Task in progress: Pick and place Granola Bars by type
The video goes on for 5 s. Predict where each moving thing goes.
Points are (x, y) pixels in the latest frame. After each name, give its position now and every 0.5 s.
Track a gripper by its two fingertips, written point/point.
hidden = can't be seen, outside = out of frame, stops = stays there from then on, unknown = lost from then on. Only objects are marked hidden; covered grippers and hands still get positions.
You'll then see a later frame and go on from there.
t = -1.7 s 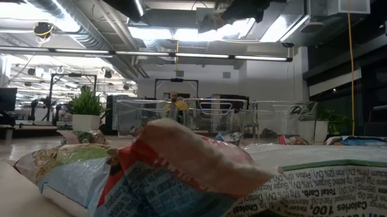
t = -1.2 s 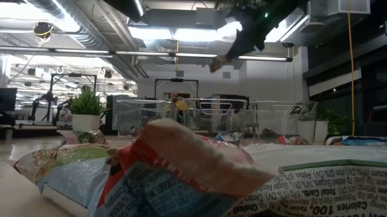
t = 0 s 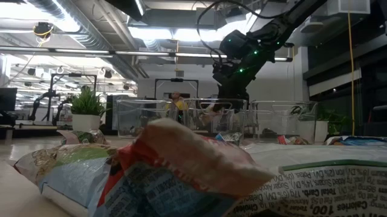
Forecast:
tan and red granola bar: (209, 115) (209, 121) (210, 128) (211, 134) stops
green, blue and pink granola bar: (83, 138) (83, 138) (83, 138) (83, 138) (83, 138) (83, 138) (83, 138) (95, 120) (110, 97) (125, 74) hidden
robot's left gripper: (138, 16)/(138, 19) (138, 16)/(139, 19) (138, 16)/(139, 19) (134, 19)/(133, 23) (109, 37)/(105, 40) (88, 96)/(76, 100) (92, 107)/(59, 116) (96, 130)/(66, 149) (82, 139)/(64, 148) (105, 94)/(105, 94) outside
robot's right gripper: (214, 111)/(215, 111) (213, 110)/(215, 111) (211, 109)/(215, 111) (209, 95)/(212, 96) (225, 69)/(226, 72) (246, 41)/(240, 47) (248, 39)/(242, 45) (248, 38)/(242, 44) (248, 38)/(242, 44) (248, 39)/(242, 45) (244, 60)/(237, 63)

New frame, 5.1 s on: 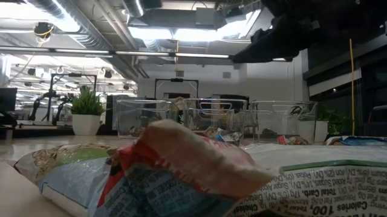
green, blue and pink granola bar: hidden hidden hidden hidden hidden hidden hidden hidden hidden (178, 3) (201, 5)
robot's left gripper: outside outside outside outside outside outside outside outside outside outside (110, 33)/(102, 22)
robot's right gripper: (238, 58)/(232, 60) (223, 42)/(214, 43) (211, 10)/(202, 14) outside/(198, 4) (174, 3)/(169, 4) (174, 10)/(168, 10) outside (175, 1)/(173, 1) (175, 2)/(174, 2) (183, 25)/(182, 25) (212, 20)/(212, 21)

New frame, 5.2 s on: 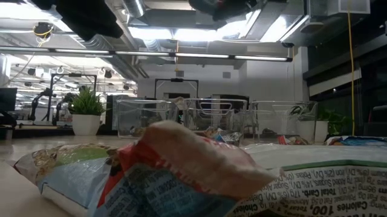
green, blue and pink granola bar: (204, 5) (204, 44) (206, 82) (208, 100) (208, 112) (206, 121) (206, 126) (209, 128) (212, 129) stops
robot's left gripper: (119, 34)/(111, 23) (120, 43)/(113, 33) (122, 40)/(114, 30) (122, 40)/(115, 30) (122, 40)/(115, 30) (122, 40)/(114, 30) (122, 40)/(114, 30) (121, 57)/(113, 50) (123, 62)/(115, 56) (110, 62)/(100, 53) (73, 54)/(50, 40)
robot's right gripper: (214, 20)/(214, 21) (219, 55)/(219, 55) (218, 89)/(218, 88) (218, 108)/(218, 107) (217, 118)/(218, 117) (219, 125)/(219, 124) (218, 126)/(220, 124) (222, 127)/(224, 122) (221, 110)/(224, 106) (236, 77)/(238, 75) (258, 37)/(252, 43)

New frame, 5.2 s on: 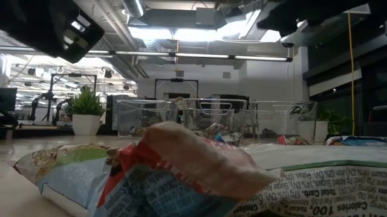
light blue and red granola bar: (139, 175) (139, 175) (139, 175) (139, 175) (141, 164) (146, 101) (150, 38) (169, 30) (192, 35) (211, 39) (212, 38)
robot's left gripper: (53, 51)/(16, 33) (66, 126)/outside (98, 126)/(9, 124) (110, 156)/(25, 172) (91, 159)/(43, 170) (68, 123)/(41, 123) (119, 32)/(105, 25) (172, 62)/(170, 63) (185, 64)/(185, 64) (190, 36)/(192, 36) (193, 35)/(195, 35)
robot's right gripper: (270, 15)/(258, 25) outside/(260, 7) outside/(257, 8) outside/(258, 8) outside/(258, 9) outside/(258, 10) outside/(258, 10) outside/(258, 11) outside/(258, 11) (273, 10)/(254, 22) (270, 14)/(252, 26)

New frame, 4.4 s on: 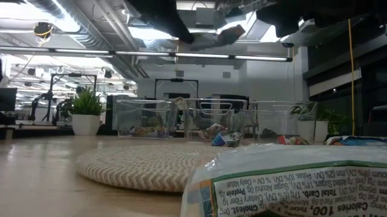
light blue and red granola bar: (210, 39) (212, 38) (213, 37) (215, 36) (220, 63) (221, 87) (216, 109) (211, 123) (210, 126) (210, 129) (209, 133)
robot's left gripper: (190, 41)/(191, 41) (193, 34)/(195, 33) (198, 44)/(200, 43) (200, 39)/(202, 37) (207, 61)/(208, 60) (206, 83)/(208, 82) (200, 103)/(202, 102) (198, 111)/(200, 111) (198, 113)/(200, 113) (197, 108)/(199, 108) (197, 77)/(199, 76)
robot's right gripper: (276, 4)/(256, 17) (271, 15)/(252, 26) (269, 8)/(251, 20) (268, 8)/(250, 18) (269, 9)/(251, 19) (270, 14)/(251, 22) (270, 15)/(252, 23) (271, 16)/(252, 24) (271, 18)/(252, 26) (271, 19)/(253, 26) (266, 35)/(251, 40)

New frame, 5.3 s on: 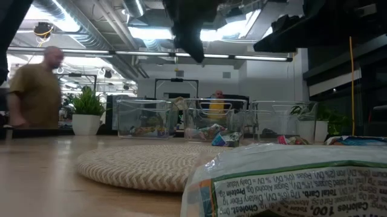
blue and silver granola bar: (227, 139) (227, 139) (227, 139) (227, 139) (227, 139) (228, 139) (229, 139) (230, 139) (232, 139) (231, 138) (225, 130)
robot's left gripper: (199, 61)/(201, 59) (204, 45)/(204, 42) (202, 76)/(203, 75) (215, 82)/(216, 80) (220, 91)/(224, 83) (217, 136)/(222, 139) (217, 138)/(223, 144) (218, 140)/(225, 144) (221, 136)/(228, 141) (223, 140)/(224, 140) (205, 142)/(205, 142)

